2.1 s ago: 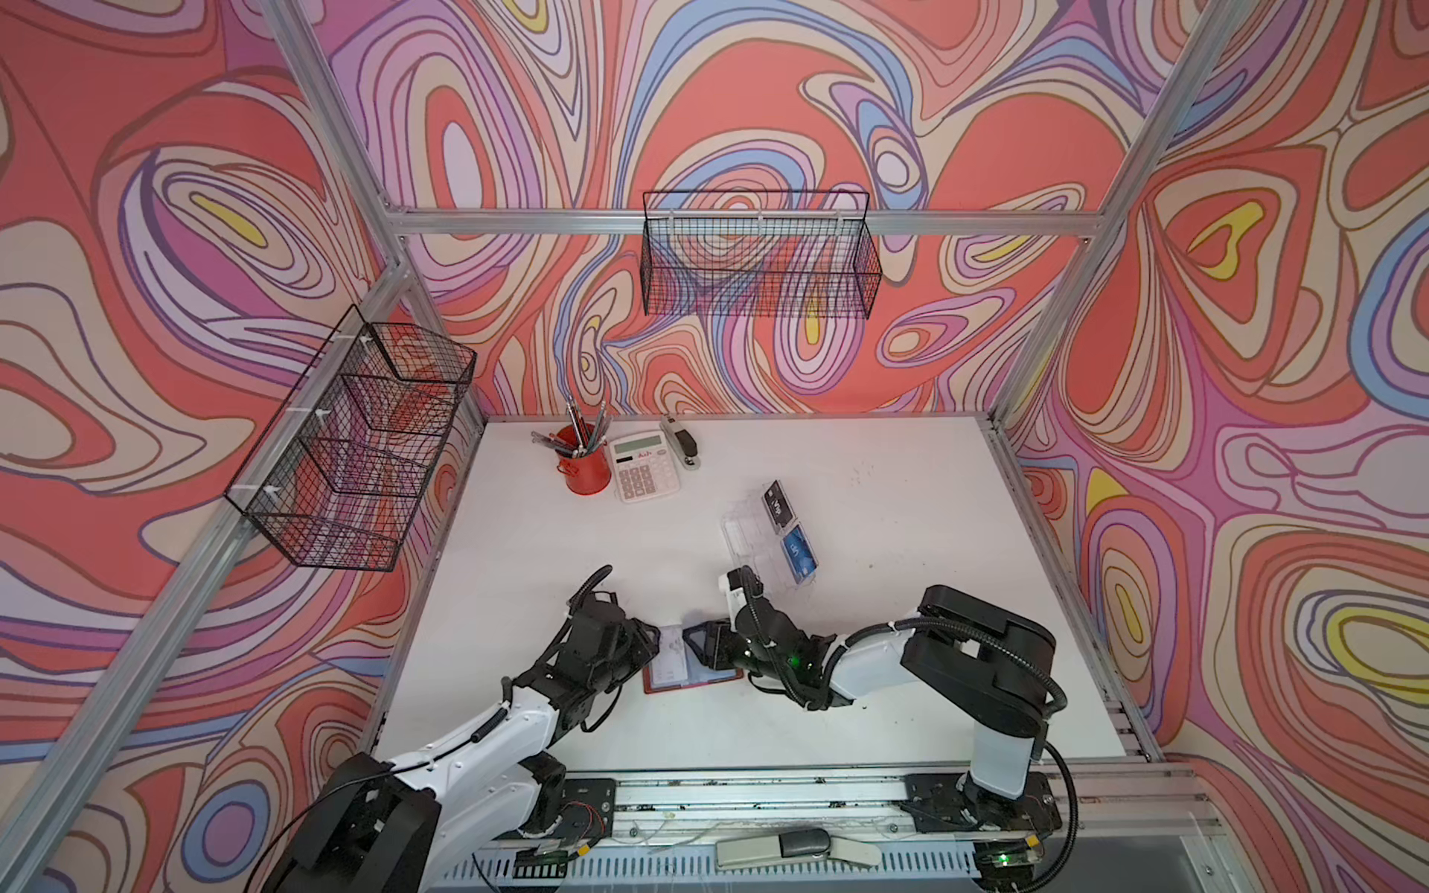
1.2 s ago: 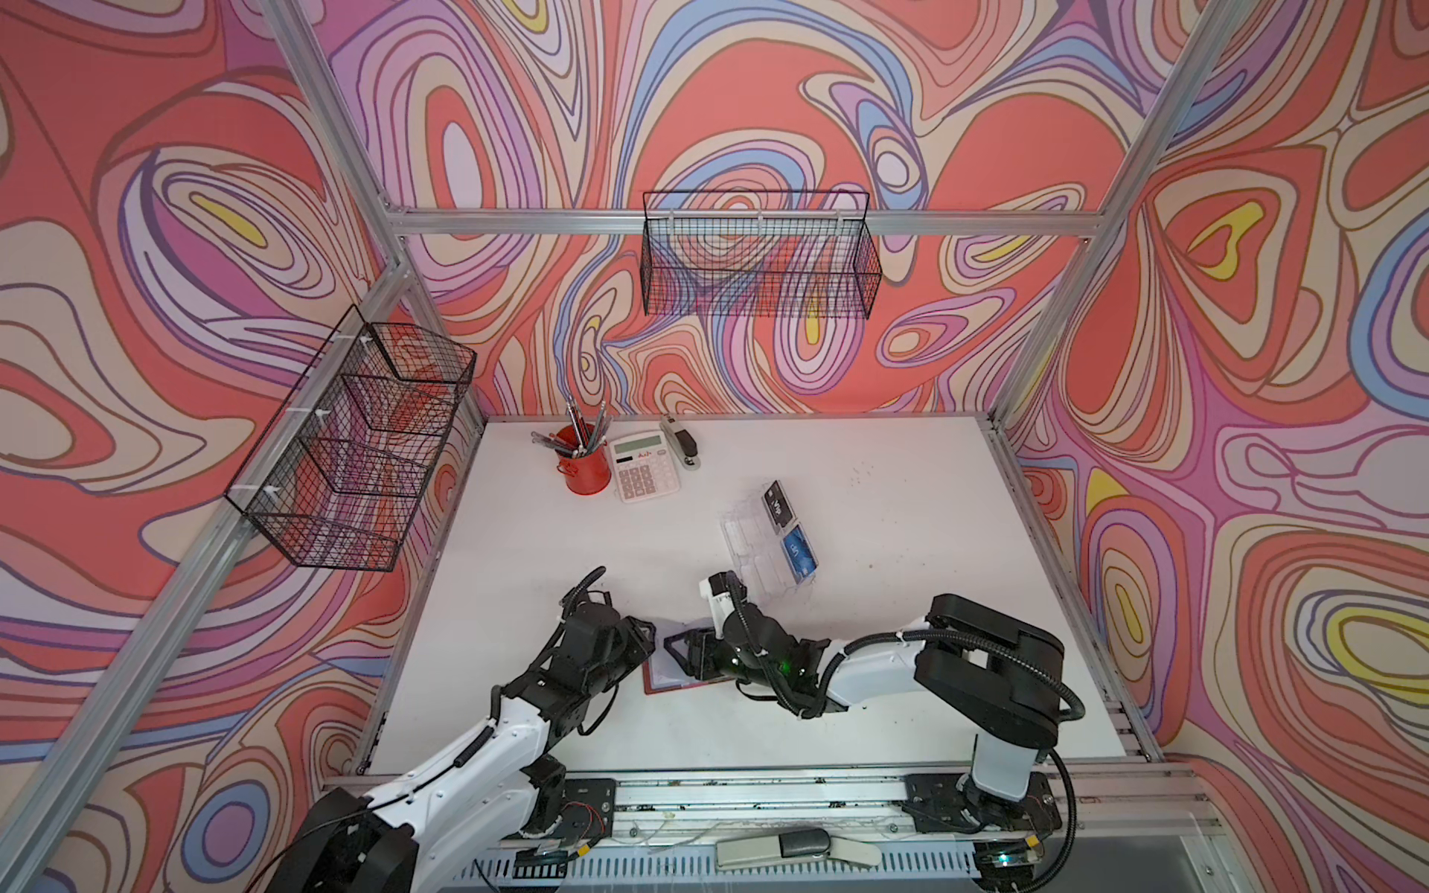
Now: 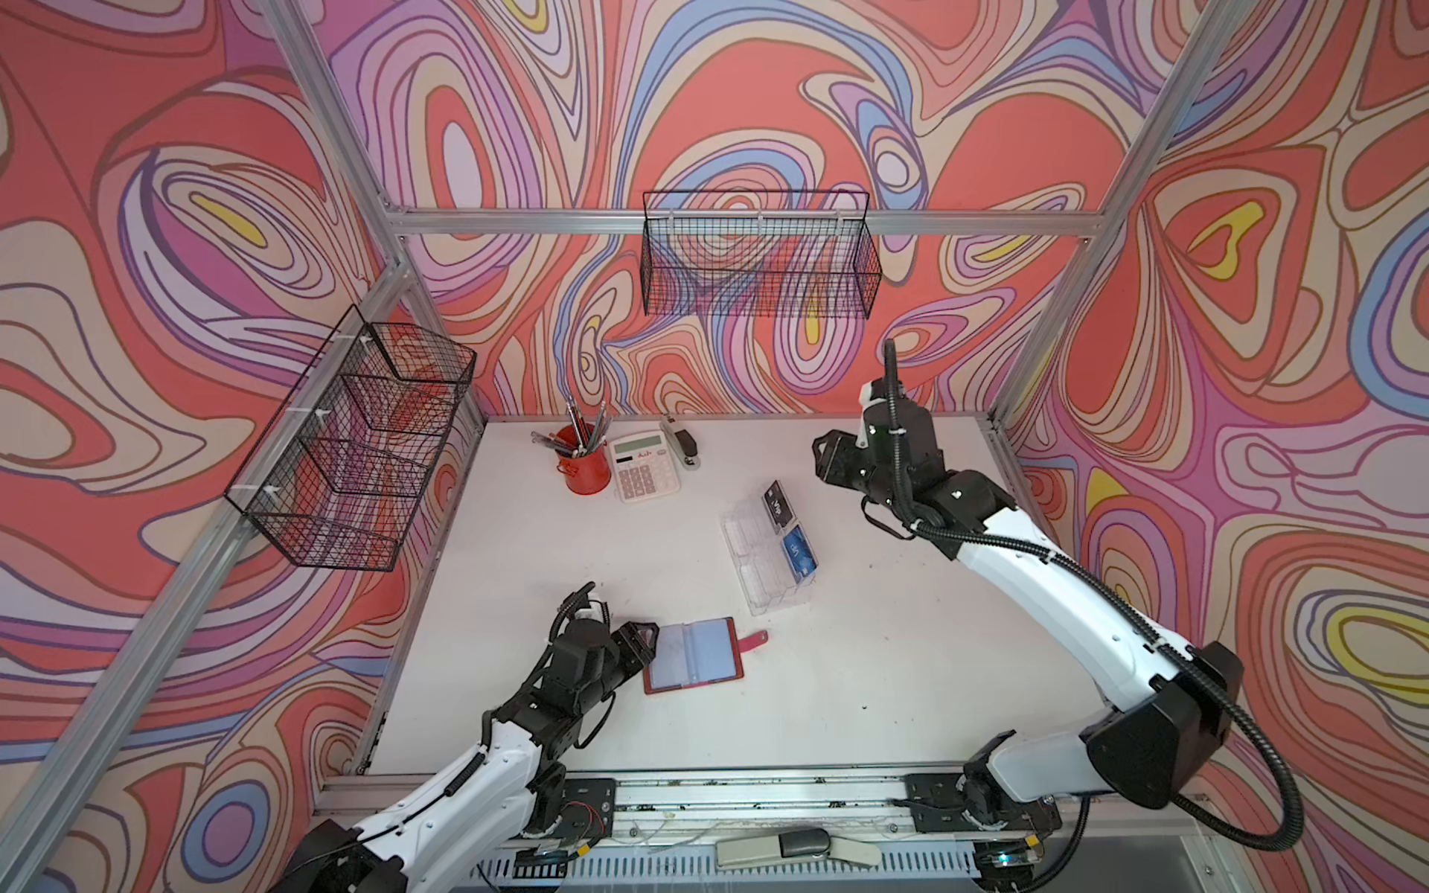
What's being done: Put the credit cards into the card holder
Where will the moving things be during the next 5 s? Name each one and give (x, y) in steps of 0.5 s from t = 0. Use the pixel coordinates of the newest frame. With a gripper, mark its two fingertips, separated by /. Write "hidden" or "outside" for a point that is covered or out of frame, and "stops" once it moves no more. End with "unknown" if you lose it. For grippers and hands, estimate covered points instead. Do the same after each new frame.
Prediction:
red and white credit card: hidden hidden hidden hidden hidden hidden hidden (770, 496) (774, 492) (779, 487) (796, 511)
robot's right gripper: (813, 444)/(839, 451) (781, 493)/(805, 496) (777, 504)/(796, 506) (773, 503)/(786, 505) (772, 504)/(783, 505) (767, 507)/(778, 508) (765, 511)/(776, 512) (763, 507)/(774, 508) (769, 501)/(773, 501) (782, 496)/(782, 496) (823, 500)/(823, 500)

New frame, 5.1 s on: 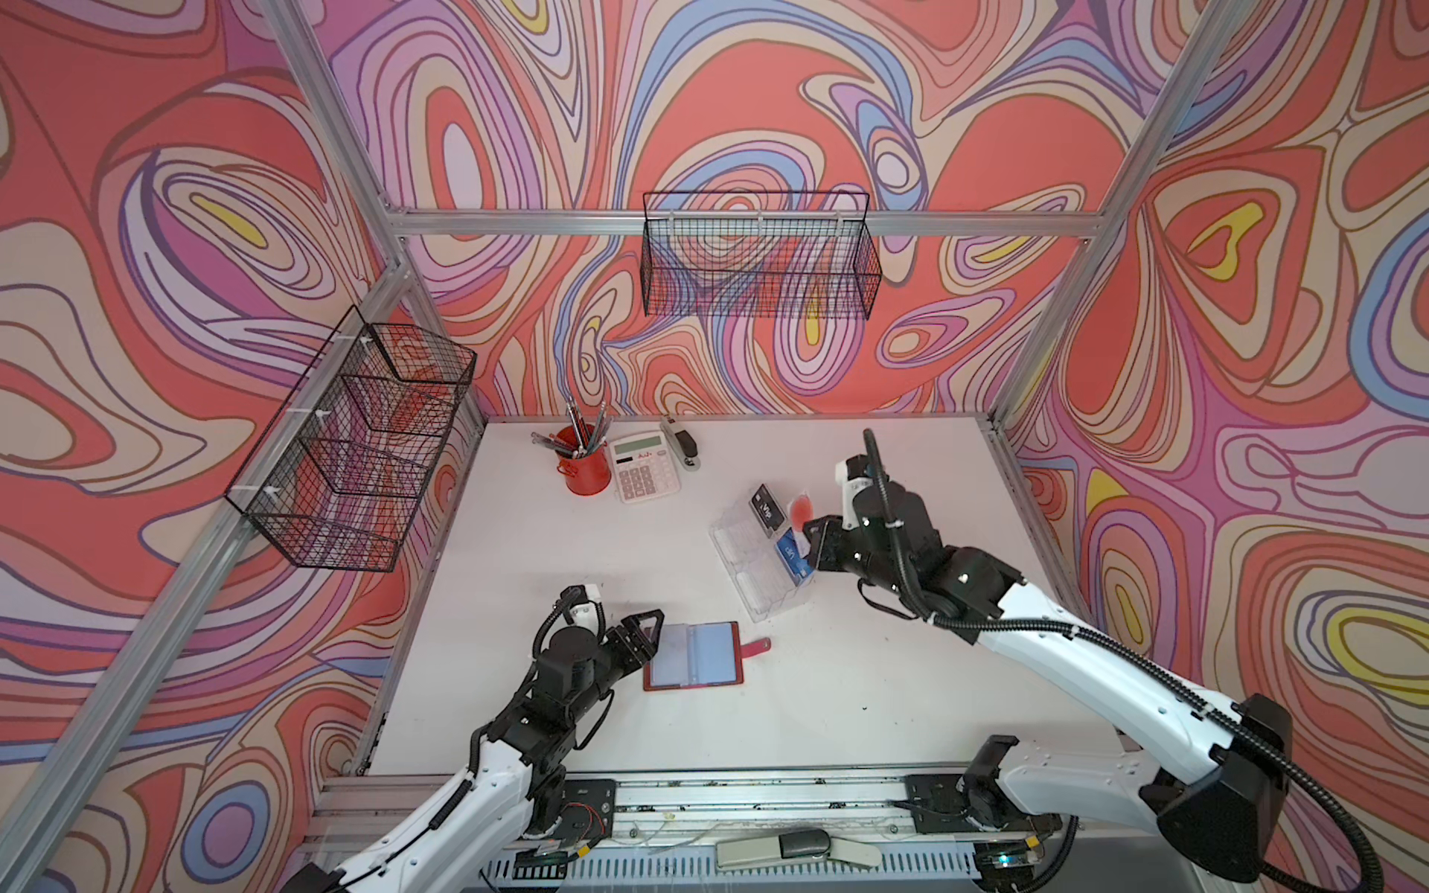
red and white credit card: (799, 516) (713, 615) (698, 631) (699, 630) (696, 630) (692, 632) (687, 635) (683, 638) stops
robot's left gripper: (641, 626)/(661, 613) (611, 644)/(634, 629) (628, 663)/(650, 653) stops
robot's right gripper: (805, 525)/(805, 525) (705, 643)/(705, 643) (699, 650)/(699, 650) (696, 645)/(696, 645) (702, 643)/(702, 643) (693, 649)/(693, 649) (689, 650)/(689, 650) (690, 652)/(690, 652) (683, 653)/(683, 653) (672, 656)/(676, 657) (681, 643)/(706, 648)

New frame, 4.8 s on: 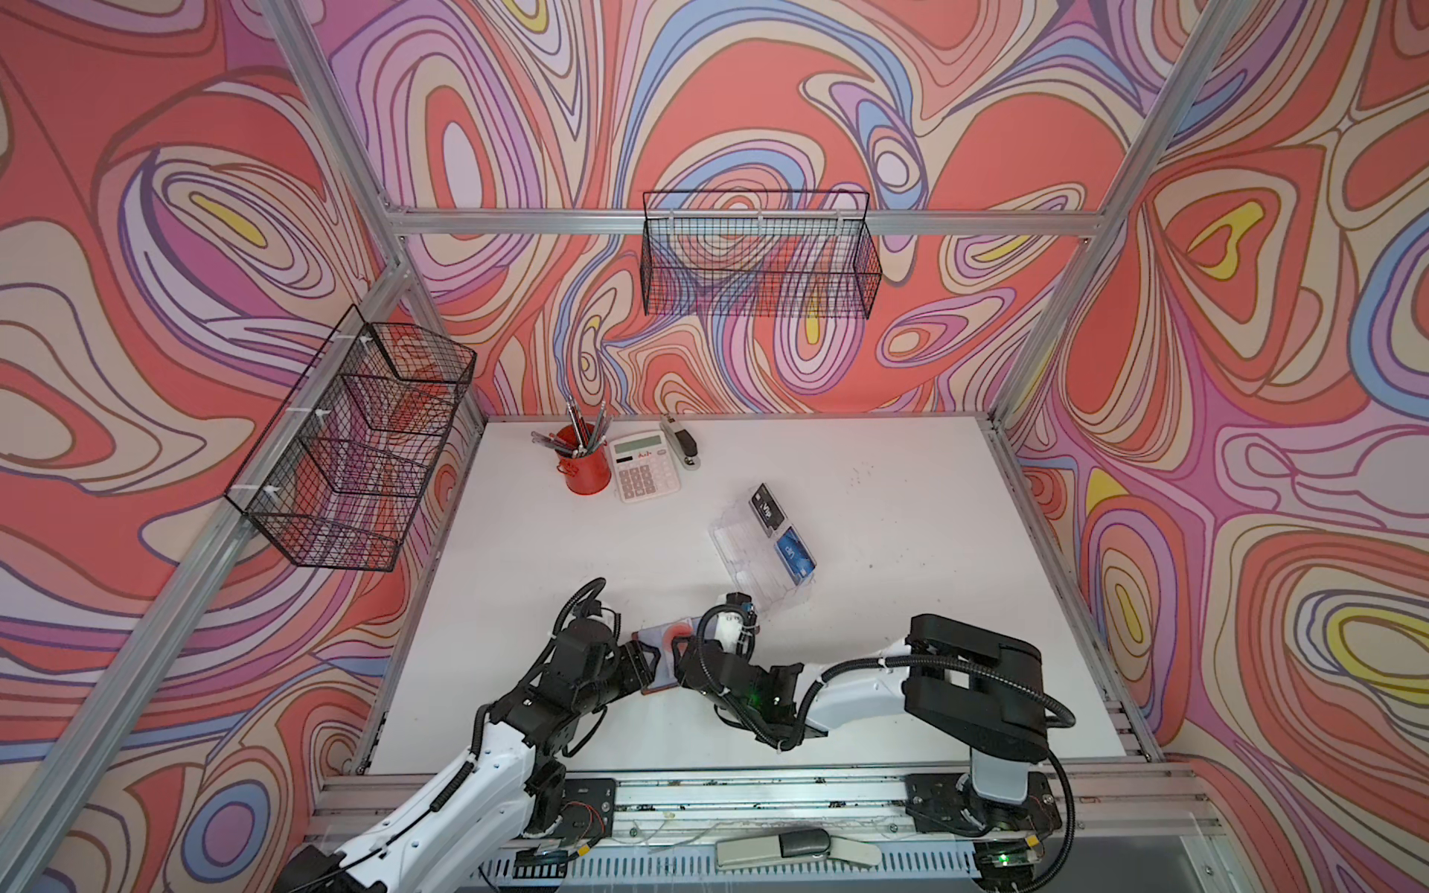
red card holder: (683, 654) (683, 654) (683, 654) (681, 656) (681, 656) (681, 656) (683, 655) (694, 651) (702, 650) (706, 650) (719, 652)
robot's left gripper: (636, 663)/(658, 653) (636, 666)/(658, 655) (635, 666)/(657, 655) (628, 660)/(651, 650) (627, 659)/(650, 648) (619, 668)/(643, 655) (637, 661)/(659, 647) (662, 648)/(681, 634) (676, 639)/(693, 626) (694, 645)/(712, 633) (693, 645)/(712, 633)
robot's right gripper: (674, 641)/(694, 646) (670, 647)/(690, 649) (658, 649)/(669, 649) (686, 625)/(707, 627) (707, 635)/(730, 636) (700, 643)/(719, 643) (707, 642)/(720, 644) (712, 644)/(721, 646) (713, 644)/(722, 646) (716, 645)/(724, 647) (744, 655)/(755, 658)

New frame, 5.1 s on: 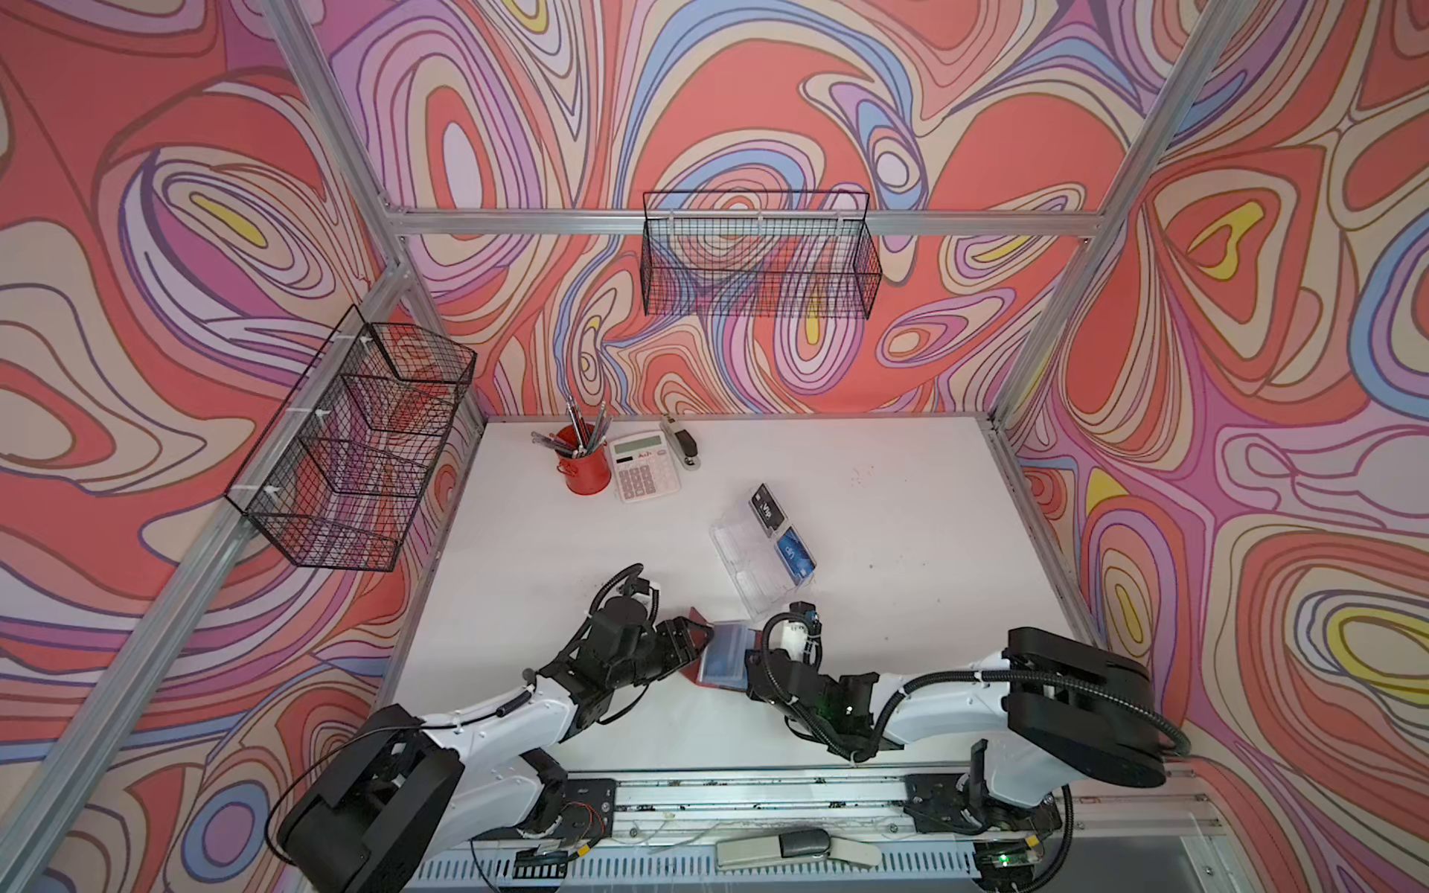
red card holder: (721, 652) (739, 656) (753, 659) (759, 661) (767, 662) (773, 663) (773, 663) (780, 664) (808, 668) (816, 671) (822, 670)
robot's left gripper: (694, 645)/(713, 633) (711, 646)/(730, 636) (726, 644)/(745, 634) (737, 649)/(761, 639) (742, 649)/(767, 639) (756, 647)/(781, 640) (760, 650)/(784, 643) (739, 634)/(767, 630) (744, 643)/(773, 643) (784, 657)/(809, 662) (793, 664)/(809, 667)
robot's right gripper: (746, 654)/(757, 656) (757, 644)/(771, 647) (741, 650)/(754, 653) (745, 652)/(759, 655) (754, 651)/(770, 655) (759, 651)/(774, 655) (767, 658)/(770, 659) (787, 663)/(787, 663) (818, 671)/(818, 671) (827, 675)/(827, 675) (832, 672)/(833, 672)

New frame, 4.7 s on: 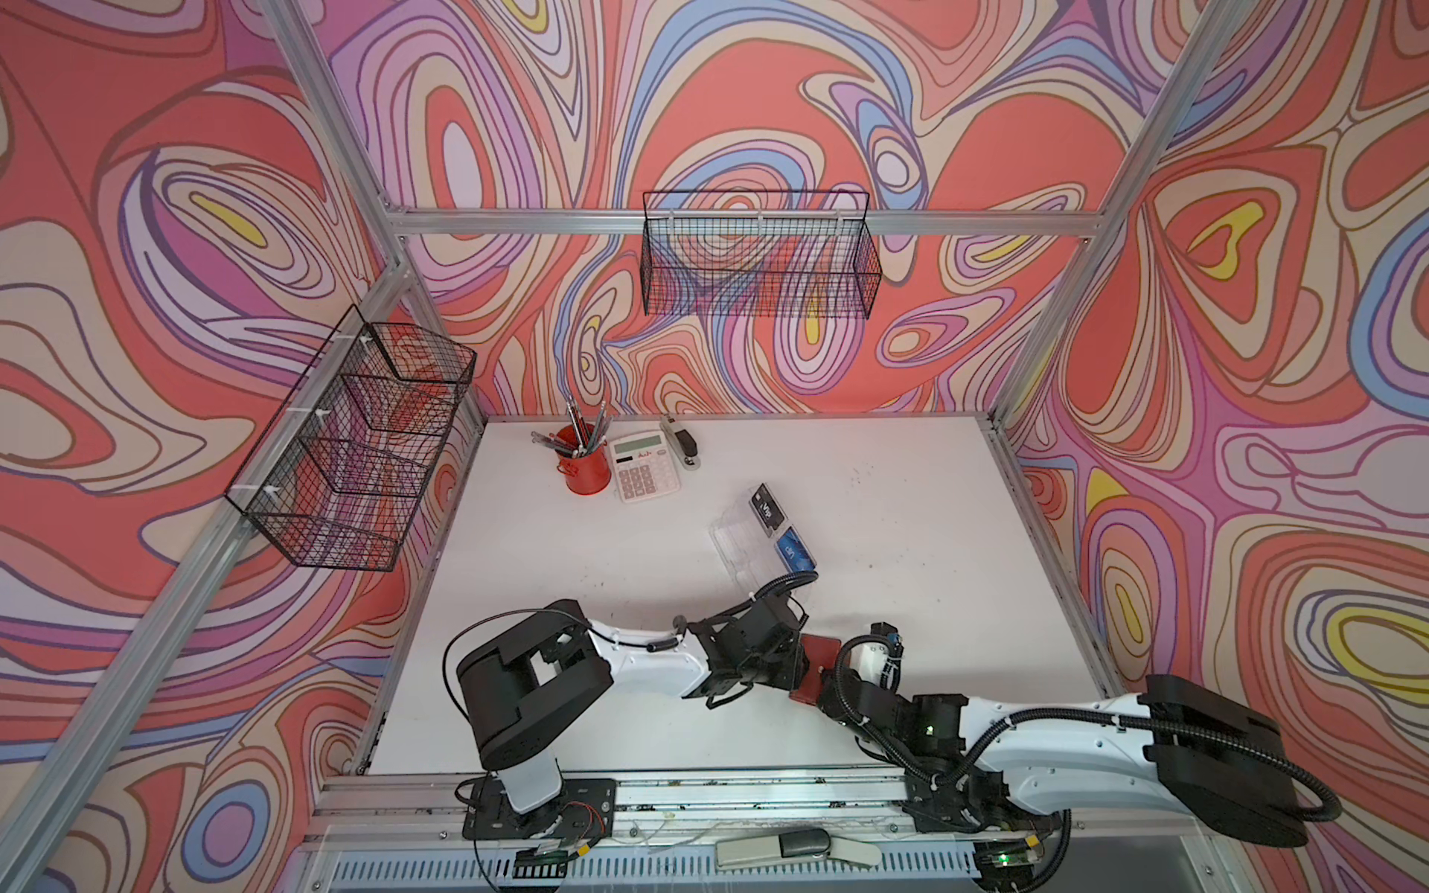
robot's right gripper: (826, 673)/(826, 673) (841, 661)/(854, 666) (848, 659)/(869, 667) (835, 656)/(841, 658) (821, 653)/(824, 655) (820, 653)/(823, 654) (818, 653)/(825, 655) (835, 626)/(851, 630) (854, 643)/(867, 648) (853, 650)/(862, 654) (859, 655)/(863, 657)

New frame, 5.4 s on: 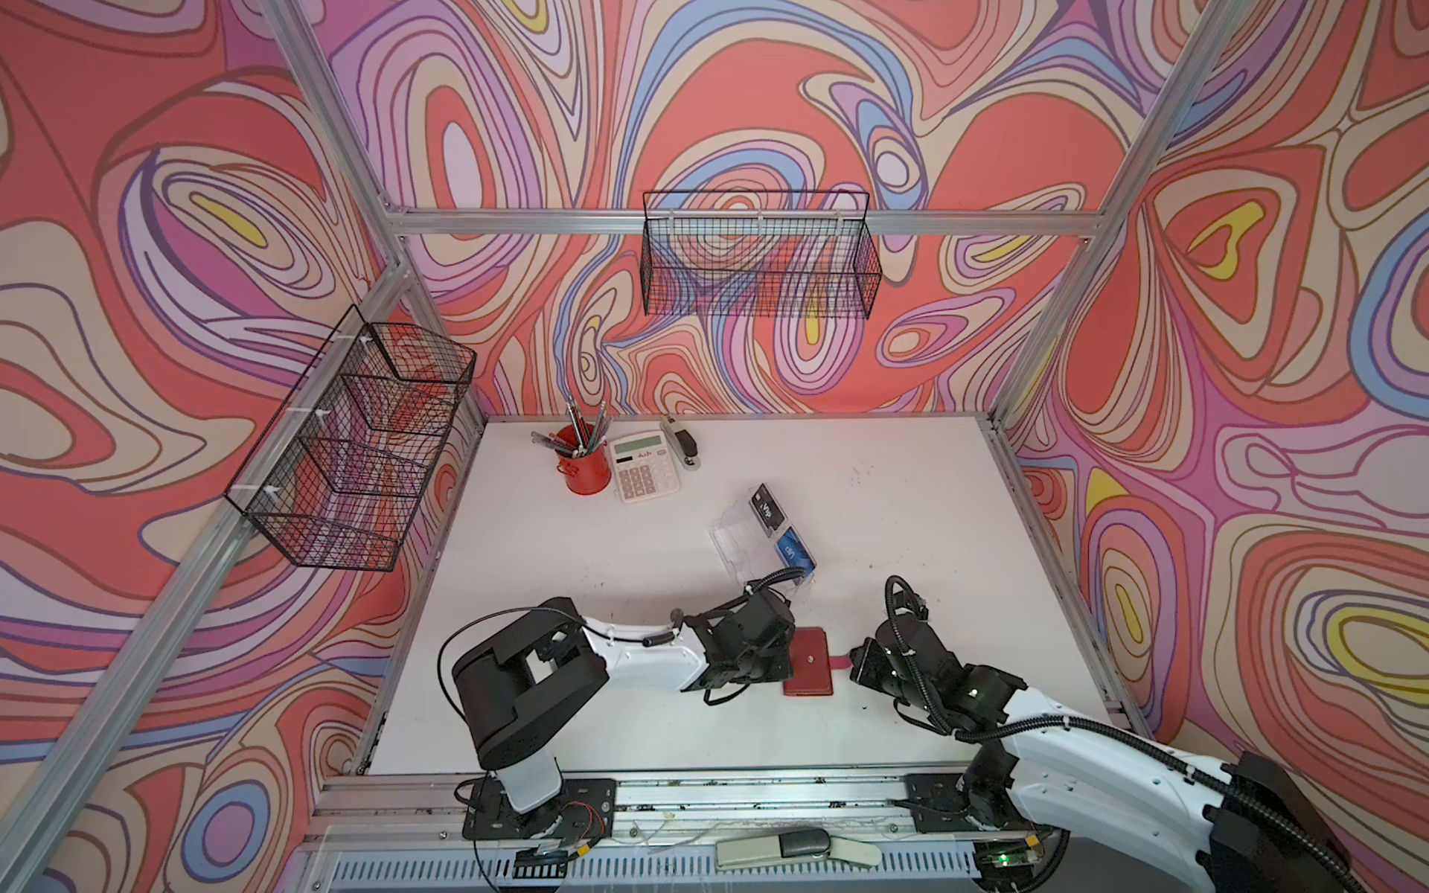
robot's right gripper: (852, 653)/(852, 653) (836, 648)/(836, 648) (822, 653)/(822, 653) stops

